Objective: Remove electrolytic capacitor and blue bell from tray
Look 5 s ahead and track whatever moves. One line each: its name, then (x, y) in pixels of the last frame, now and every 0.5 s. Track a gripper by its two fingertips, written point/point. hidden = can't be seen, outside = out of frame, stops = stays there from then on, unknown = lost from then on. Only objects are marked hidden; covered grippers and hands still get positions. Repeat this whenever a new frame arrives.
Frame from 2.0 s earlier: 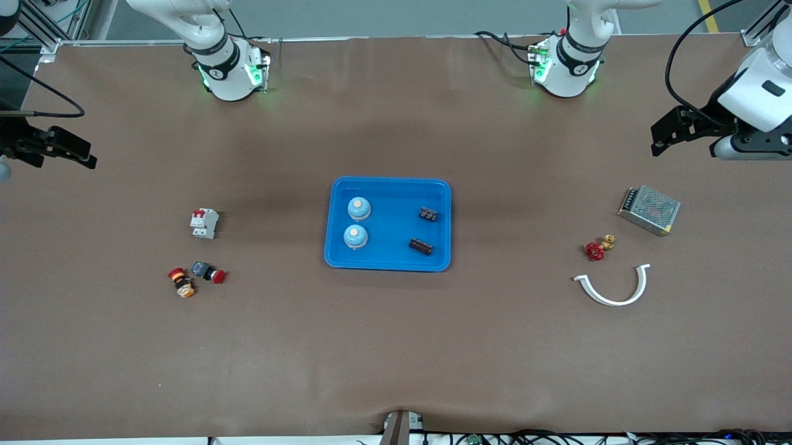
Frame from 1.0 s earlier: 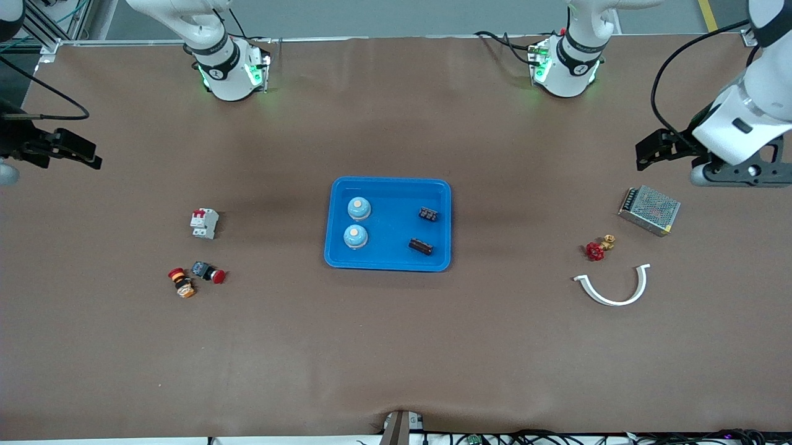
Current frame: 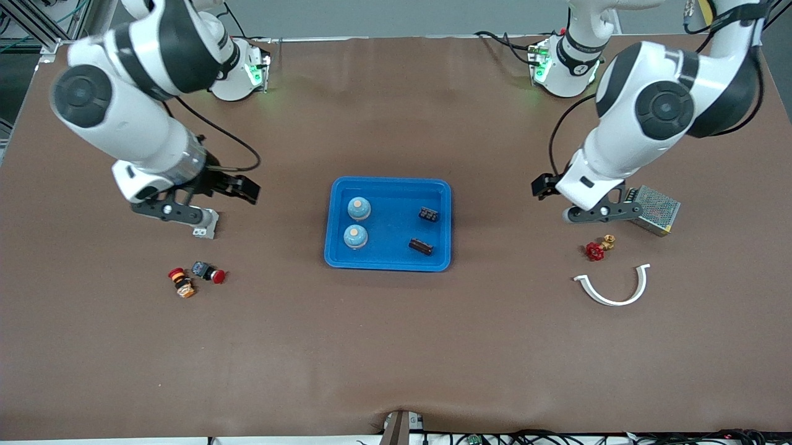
blue bell: (355, 236) (355, 236) (355, 236) (355, 236) (355, 236) (355, 236) (355, 236) (355, 236) (355, 236) (354, 235) (334, 232)
robot's left gripper: (542, 196)/(583, 193) (494, 210)/(528, 198) (450, 214)/(474, 196) (433, 222)/(447, 203) (426, 227)/(436, 209) (422, 224)/(430, 208) (425, 224)/(430, 215) (446, 231)/(452, 221) (488, 233)/(496, 223) (535, 230)/(545, 222) (564, 227)/(575, 221)
robot's right gripper: (214, 192)/(254, 199) (277, 210)/(315, 219) (310, 227)/(345, 233) (327, 233)/(360, 237) (336, 233)/(368, 237) (340, 235)/(371, 240) (341, 237)/(372, 241) (341, 238)/(371, 242) (345, 240)/(367, 243) (345, 239)/(367, 243) (322, 229)/(347, 232)

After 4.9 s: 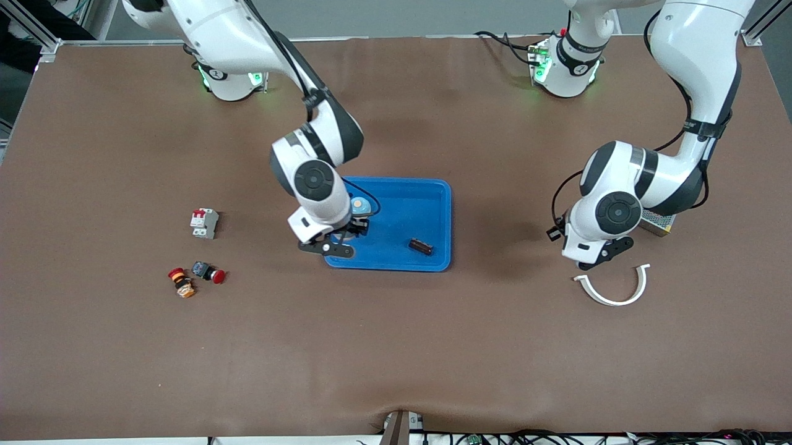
blue bell: (348, 232) (283, 232) (197, 241) (125, 241) (120, 231) (126, 228) (140, 233) (149, 237) (150, 237) (150, 236) hidden
robot's left gripper: (559, 228)/(570, 222) (582, 232)/(592, 226) (582, 231)/(592, 225) (579, 230)/(590, 223) (575, 239)/(601, 220) (537, 244)/(560, 219) (480, 242)/(497, 213) (437, 241)/(453, 213) (420, 248)/(434, 220) (414, 253)/(426, 226) (415, 250)/(424, 231)
robot's right gripper: (333, 230)/(357, 234) (267, 236)/(294, 233) (184, 250)/(211, 239) (112, 251)/(138, 237) (102, 234)/(126, 224) (118, 235)/(141, 226) (132, 243)/(153, 234) (138, 245)/(160, 236) (132, 247)/(163, 234) (123, 249)/(156, 238) (185, 233)/(222, 235)

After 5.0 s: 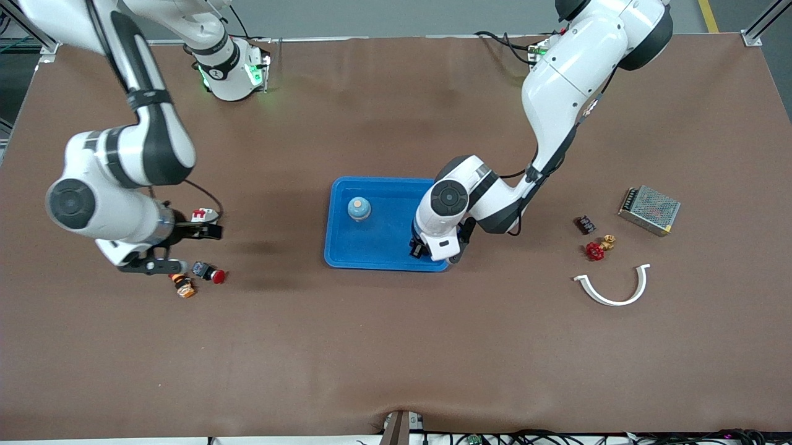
long dark brown electrolytic capacitor: (421, 246) (422, 250) (440, 256) (499, 258) (558, 260) (589, 262) (611, 264) (612, 267) (607, 272) (605, 277) (605, 278)
robot's left gripper: (415, 250)/(424, 231) (416, 250)/(421, 240) (436, 255)/(442, 245) (494, 253)/(502, 244) (552, 256)/(563, 250) (592, 258)/(605, 254) (613, 264)/(626, 262) (612, 269)/(625, 267) (610, 273)/(622, 271) (602, 275)/(619, 273) (600, 281)/(633, 276)
robot's right gripper: (180, 235)/(217, 236) (253, 217)/(288, 226) (305, 209)/(339, 220) (323, 210)/(356, 220) (334, 211)/(366, 219) (342, 212)/(372, 219) (343, 213)/(373, 219) (344, 209)/(374, 216) (343, 209)/(372, 215) stops

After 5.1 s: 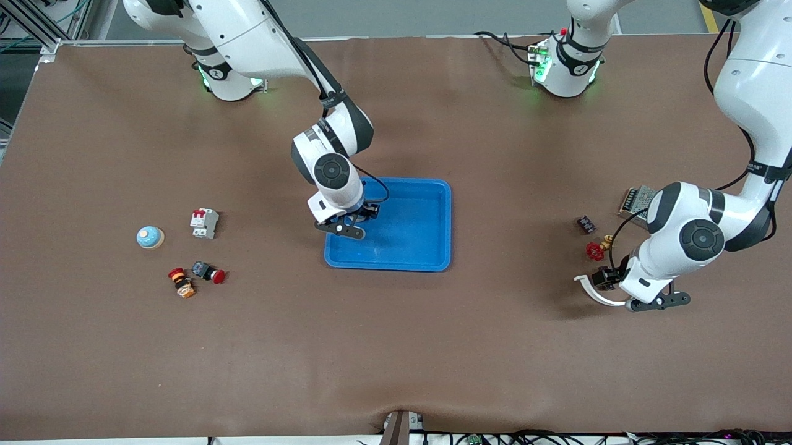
blue bell: hidden (331, 210) (269, 218) (207, 225) (203, 231) (218, 237) (229, 241) (239, 242) stops
robot's left gripper: (600, 282)/(633, 277) (610, 279)/(648, 273) (636, 268)/(680, 263) (650, 261)/(695, 255) (653, 243)/(700, 238) (671, 209)/(724, 208) (649, 179)/(700, 178) (631, 158)/(683, 160) (636, 151)/(688, 152) stops
robot's right gripper: (347, 211)/(367, 215) (319, 210)/(341, 214) (240, 213)/(266, 214) (182, 228)/(208, 224) (193, 236)/(217, 232) (206, 241)/(229, 237) (217, 245)/(239, 241) (230, 249)/(251, 244) (230, 249)/(251, 244) (225, 251)/(253, 244) (226, 248)/(259, 243)

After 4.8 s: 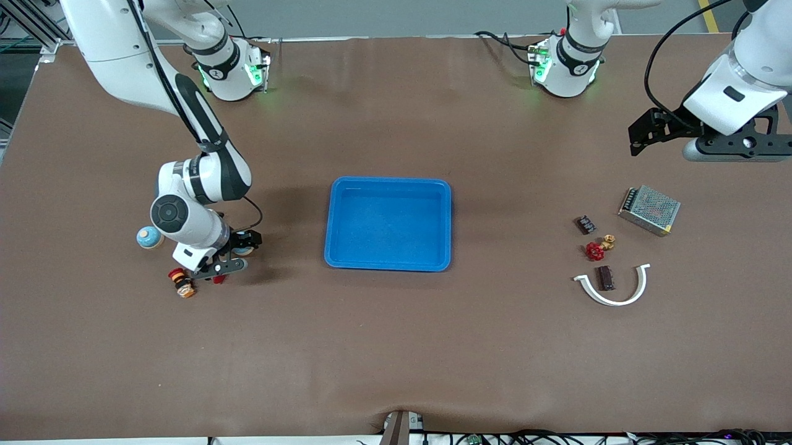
robot's right gripper: (223, 252)/(254, 245) (223, 237)/(258, 233) (184, 206)/(225, 201) (125, 162)/(172, 159) (36, 146)/(87, 148) (4, 157)/(58, 162) (18, 172)/(70, 176) (23, 179)/(74, 182) (20, 152)/(72, 156) stops

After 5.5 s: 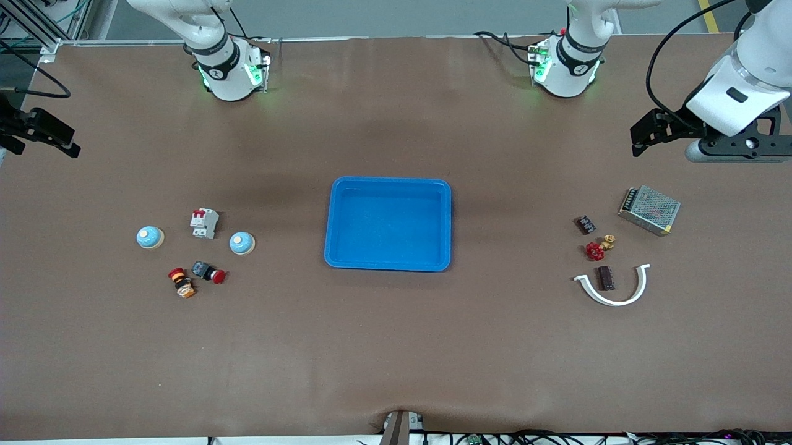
robot's right gripper: (25, 151)/(77, 154) (21, 164)/(73, 167) (27, 167)/(78, 170) (28, 166)/(79, 169) (28, 166)/(79, 169) (30, 171)/(81, 174) (37, 169)/(87, 172) (38, 170)/(88, 172) (38, 169)/(88, 172) (49, 167)/(95, 171) (50, 167)/(95, 171)

